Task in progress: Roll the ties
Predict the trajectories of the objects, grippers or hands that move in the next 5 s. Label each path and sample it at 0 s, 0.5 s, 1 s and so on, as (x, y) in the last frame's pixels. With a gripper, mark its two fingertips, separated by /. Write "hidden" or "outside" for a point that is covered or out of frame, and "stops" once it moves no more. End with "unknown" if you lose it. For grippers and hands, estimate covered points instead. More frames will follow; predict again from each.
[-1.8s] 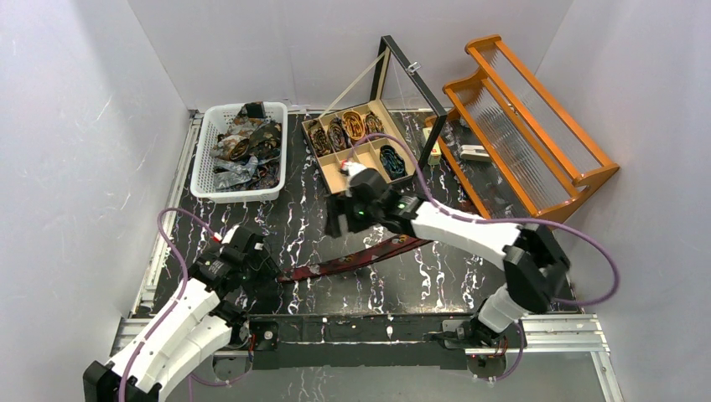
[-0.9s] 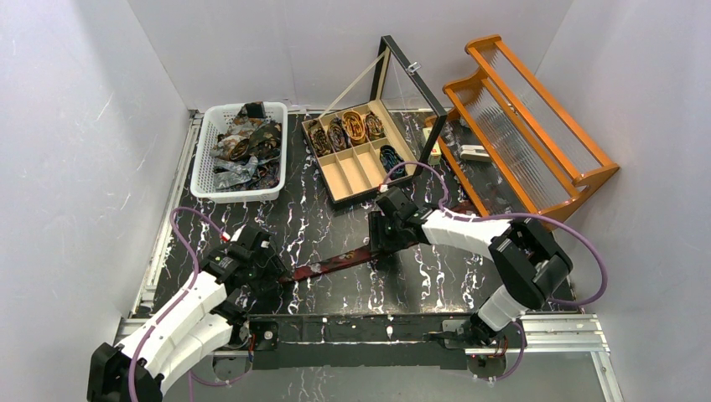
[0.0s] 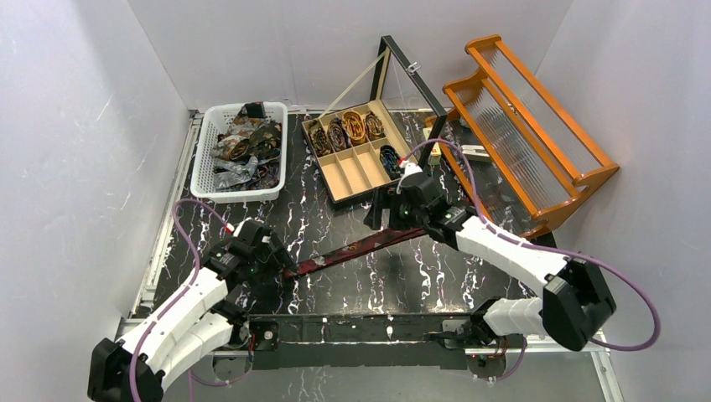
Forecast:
robot's left gripper: (276, 280)/(296, 264) (279, 274)/(299, 258) (280, 275)/(301, 258) (283, 273)/(302, 256) (284, 274)/(302, 256) (284, 273)/(302, 255) (283, 275)/(301, 257) (283, 278)/(296, 265) (285, 276)/(293, 268) (288, 273)/(291, 271) (291, 268)/(291, 268)
robot's right gripper: (365, 220)/(393, 219) (367, 222)/(392, 229) (352, 226)/(373, 226) (333, 260)/(346, 240) (321, 277)/(322, 247) (318, 276)/(317, 255) (319, 271)/(319, 255) (310, 257)/(316, 233) (324, 249)/(333, 237) (325, 253)/(336, 245) (320, 258)/(325, 255)

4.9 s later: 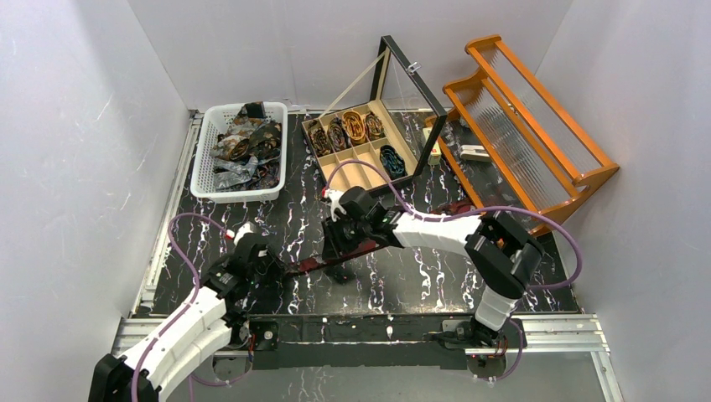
robot's left gripper: (291, 268)/(291, 268) (290, 264)/(290, 264) (287, 268)/(287, 268) (286, 267)/(286, 267) (285, 264)/(285, 264) (281, 262)/(281, 262) (280, 263)/(280, 263) (269, 273)/(280, 263) (258, 278)/(272, 261) (260, 276)/(274, 260) (264, 276)/(278, 261)
robot's right gripper: (322, 257)/(328, 254) (315, 266)/(319, 264) (315, 262)/(319, 260) (313, 263)/(317, 261) (313, 264)/(317, 262) (308, 264)/(314, 262) (302, 263)/(307, 261) (292, 263)/(306, 240) (302, 282)/(300, 255) (300, 273)/(298, 256) (301, 274)/(299, 261)

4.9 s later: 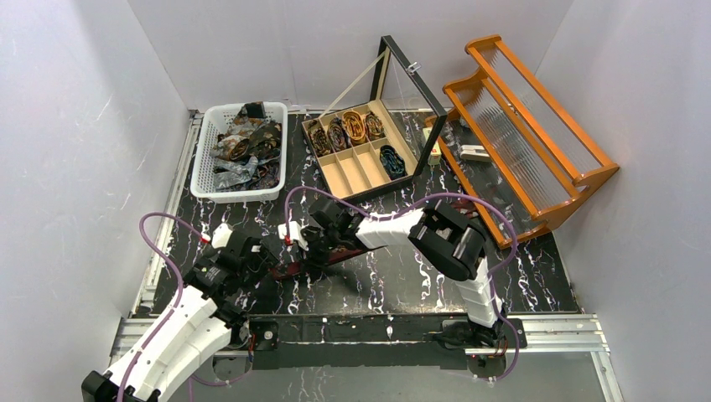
robot's left gripper: (264, 276)/(278, 260) (267, 276)/(279, 260) (276, 276)/(283, 267) (275, 278)/(283, 268) (275, 279)/(281, 272) (275, 277)/(281, 271) (276, 277)/(278, 274) (276, 273)/(276, 273) (278, 260)/(278, 260) stops
robot's right gripper: (301, 273)/(299, 262) (310, 254)/(325, 228) (327, 249)/(347, 244) (320, 260)/(335, 257) (316, 261)/(327, 259) (311, 266)/(321, 264) (310, 268)/(319, 265) (312, 264)/(315, 263) (317, 266)/(319, 265) (310, 258)/(314, 257) (310, 254)/(314, 253)

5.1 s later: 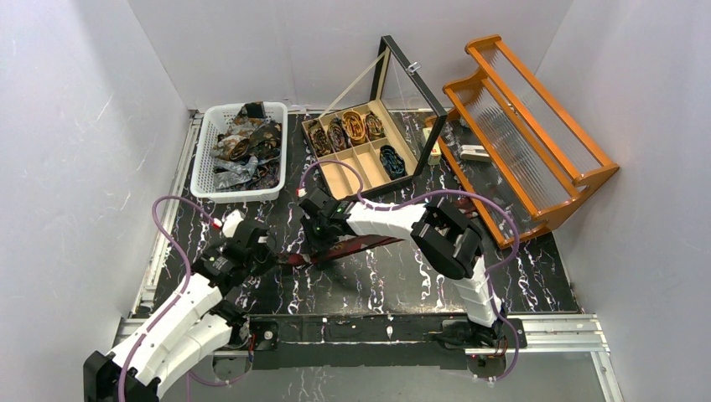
robot's left gripper: (278, 259)/(278, 259) (295, 249)/(295, 249) (312, 245)/(312, 245) (308, 245)/(308, 245) (325, 248)/(325, 248) (330, 249)/(342, 244) (302, 252)/(321, 241) (292, 263)/(312, 249) (295, 266)/(314, 253) stops
robot's right gripper: (310, 254)/(313, 253) (310, 254)/(313, 253) (310, 254)/(313, 253) (326, 236)/(331, 235) (351, 231)/(358, 231) (348, 231)/(358, 231) (333, 240)/(347, 242) (330, 252)/(340, 255) (327, 250)/(338, 252) (326, 247)/(329, 248) (329, 246)/(333, 247)

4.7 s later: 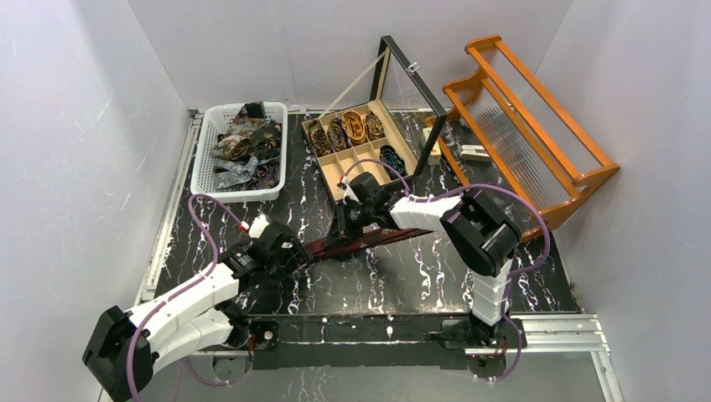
robot's left gripper: (294, 270)/(311, 256) (296, 269)/(312, 254) (288, 272)/(305, 257) (284, 271)/(301, 256) (283, 272)/(300, 257) (281, 273)/(299, 257) (281, 273)/(298, 257) (278, 274)/(295, 259) (270, 276)/(287, 260) (266, 270)/(284, 253) (261, 261)/(283, 241)
robot's right gripper: (325, 244)/(328, 244) (331, 248)/(340, 248) (332, 236)/(349, 224) (330, 260)/(330, 231) (325, 261)/(323, 238) (321, 254)/(321, 243) (316, 258)/(314, 239) (306, 260)/(305, 249) (293, 271)/(292, 250) (302, 255)/(313, 227) (318, 247)/(333, 246)

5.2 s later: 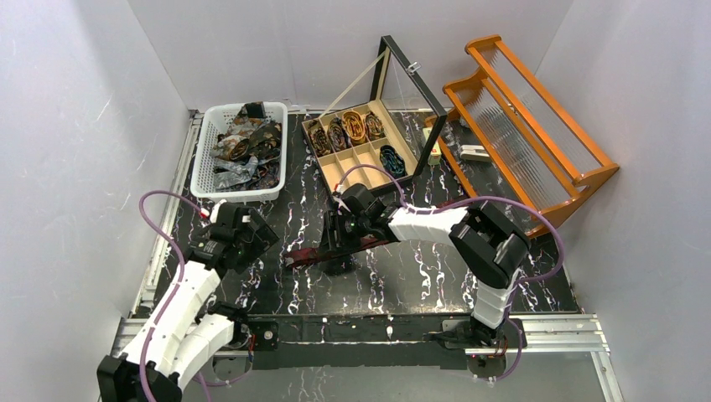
robot's left gripper: (258, 259)/(279, 238) (269, 268)/(285, 249) (275, 270)/(288, 253) (281, 271)/(292, 256) stops
robot's right gripper: (317, 253)/(332, 254) (310, 255)/(323, 256) (309, 256)/(324, 257) (303, 247)/(318, 248) (309, 252)/(324, 253) (312, 252)/(325, 252) (304, 246)/(322, 245) (307, 254)/(324, 251) (304, 249)/(322, 246) (313, 253)/(322, 251) (308, 254)/(321, 251)

